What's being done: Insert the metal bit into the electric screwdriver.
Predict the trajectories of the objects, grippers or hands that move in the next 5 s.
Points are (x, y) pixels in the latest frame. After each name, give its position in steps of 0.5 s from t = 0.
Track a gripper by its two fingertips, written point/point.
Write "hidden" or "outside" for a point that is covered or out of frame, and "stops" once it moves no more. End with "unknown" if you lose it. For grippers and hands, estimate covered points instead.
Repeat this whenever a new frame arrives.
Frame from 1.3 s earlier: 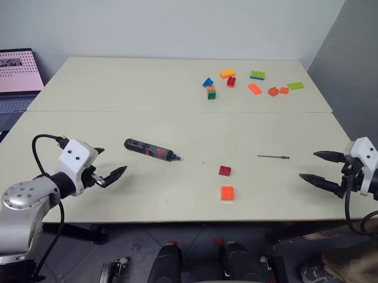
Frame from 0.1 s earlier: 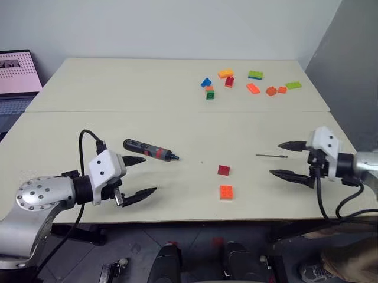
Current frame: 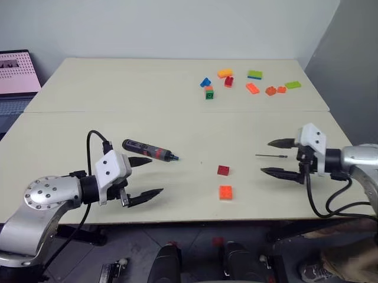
red toy brick: (223, 170) (236, 156) (249, 141) (271, 128) (292, 128) (288, 129) (289, 129) (291, 130) stops
orange square toy brick: (226, 192) (226, 192) (226, 192) (225, 192) (222, 192) (222, 191) (222, 189) (226, 181) (280, 141) (301, 136) (301, 137)
left gripper: (152, 160)/(164, 189) (166, 157)/(178, 186) (180, 153)/(193, 183) (196, 148)/(209, 178) (205, 148)/(217, 179) (190, 169)/(197, 201) (182, 182)/(185, 216) (187, 179)/(191, 214) (198, 164)/(206, 197) (200, 159)/(210, 191) (197, 152)/(209, 180)
right gripper: (268, 144)/(260, 169) (265, 138)/(260, 156) (263, 131)/(259, 142) (274, 125)/(270, 130) (295, 124)/(290, 130) (263, 150)/(260, 166) (234, 172)/(232, 192) (225, 175)/(223, 188) (283, 140)/(274, 146) (305, 133)/(294, 137) (312, 134)/(293, 136)

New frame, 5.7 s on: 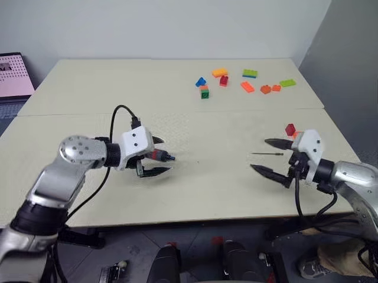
electric screwdriver: (145, 151) (149, 150) (149, 150) (149, 150) (150, 154) (209, 139) (211, 141) (205, 145) (206, 144) (204, 144) (201, 143)
long metal bit: (268, 154) hidden (272, 155) (272, 155) (272, 155) (270, 154) (270, 154) (269, 154) (268, 154) (261, 141) (254, 125)
left gripper: (164, 141)/(171, 168) (163, 140)/(160, 165) (168, 144)/(165, 168) (169, 151)/(168, 163) (169, 153)/(170, 164) (223, 119)/(229, 131) (217, 120)/(227, 126) (205, 124)/(216, 131) (207, 123)/(219, 130) (205, 123)/(216, 130) (202, 123)/(213, 130)
right gripper: (265, 140)/(250, 165) (245, 160)/(236, 187) (241, 163)/(232, 191) (245, 162)/(236, 190) (246, 158)/(238, 189) (257, 140)/(245, 171) (252, 136)/(241, 166) (266, 137)/(258, 164) (273, 143)/(273, 166) (265, 137)/(266, 152) (257, 124)/(256, 133)

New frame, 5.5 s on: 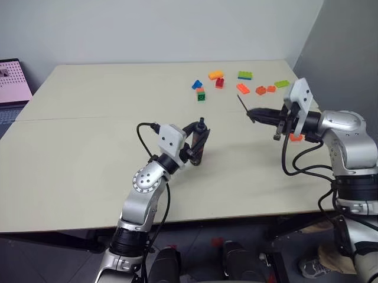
orange square toy brick: (296, 136) hidden (305, 139) (305, 139) (305, 139) (305, 139) (305, 139) (305, 139) (305, 139) (305, 139) hidden
electric screwdriver: (198, 143) (192, 136) (191, 137) (191, 138) stops
long metal bit: (246, 109) (216, 77) (197, 68) (194, 67) (191, 76) (190, 80) (188, 84) (185, 88) (186, 94) (188, 98) (191, 100)
left gripper: (199, 123)/(210, 129) (190, 115)/(202, 121) (190, 117)/(201, 121) (188, 118)/(201, 122) stops
right gripper: (248, 111)/(247, 114) (216, 83)/(215, 86) (197, 75)/(195, 78) (193, 74)/(191, 77) (191, 83)/(189, 86) (189, 87)/(188, 90) (188, 90)/(186, 93) (186, 93)/(184, 96) (187, 98)/(185, 101) (188, 101)/(187, 104) (190, 103)/(189, 107)

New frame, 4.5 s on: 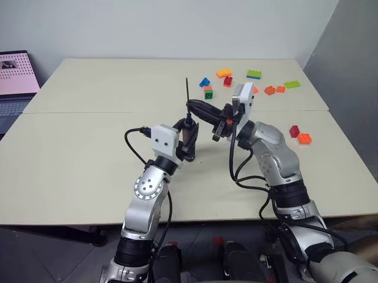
long metal bit: (188, 98) (191, 100) (192, 101) (191, 100) (189, 101) (192, 99) (190, 100) (189, 102) (188, 104) (187, 106) (185, 107)
right gripper: (188, 101)/(187, 104) (190, 103)/(189, 107) (191, 105)/(190, 109) (191, 106)/(190, 109) (190, 107)/(189, 110) (191, 106)/(191, 110) (190, 107)/(189, 111) (188, 108)/(188, 112) stops

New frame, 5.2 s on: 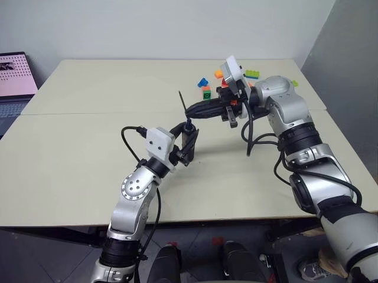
long metal bit: (184, 107) (187, 103) (187, 104) (193, 105) (200, 102) (197, 101) (196, 101) (197, 92) (199, 88) (198, 93) (197, 97)
right gripper: (186, 110)/(185, 114) (187, 109)/(187, 112) (187, 110)/(187, 113) (190, 111)/(190, 114) (193, 110)/(193, 114) (191, 110)/(191, 114) (192, 108)/(192, 112) (193, 99)/(193, 103) (195, 96)/(195, 99) (195, 101)/(195, 104) (195, 105)/(195, 108)

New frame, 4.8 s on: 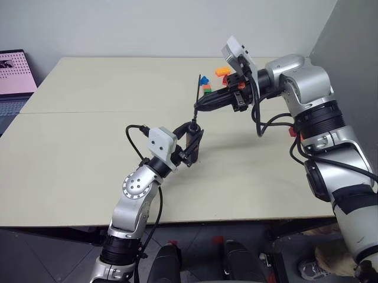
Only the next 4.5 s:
long metal bit: (197, 97) (197, 96) (197, 96) (197, 98) (191, 100) (188, 101) (190, 99) (190, 97) (191, 91) (192, 93)
right gripper: (195, 104)/(195, 108) (194, 105)/(194, 108) (194, 104)/(194, 108) (194, 106)/(194, 110) (191, 108)/(191, 112) (190, 109)/(190, 112) (190, 107)/(190, 111) (189, 107)/(189, 110) (188, 100)/(188, 104) (189, 102)/(189, 106)

